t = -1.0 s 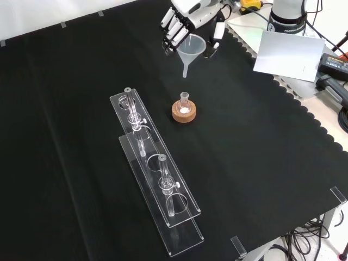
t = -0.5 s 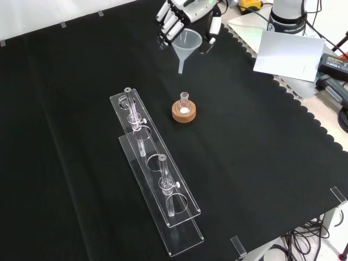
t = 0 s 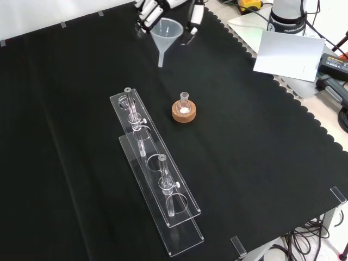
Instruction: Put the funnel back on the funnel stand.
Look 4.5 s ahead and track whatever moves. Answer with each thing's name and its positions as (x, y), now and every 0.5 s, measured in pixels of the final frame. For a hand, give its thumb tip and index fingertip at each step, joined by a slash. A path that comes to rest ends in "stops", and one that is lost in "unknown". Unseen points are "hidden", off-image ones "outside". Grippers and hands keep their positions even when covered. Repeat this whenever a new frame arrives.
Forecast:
translucent plastic funnel: (165, 37) (147, 45) (134, 52) (128, 58) (123, 68) (121, 75) (123, 82) (125, 90) (126, 97) (126, 97)
white five-fingered robot hand: (183, 43)/(141, 35) (166, 51)/(121, 45) (153, 58)/(107, 54) (147, 64)/(101, 61) (142, 75)/(97, 73) (140, 81)/(96, 80) (142, 87)/(99, 89) (144, 93)/(101, 97) (153, 93)/(100, 96) (163, 86)/(106, 88)

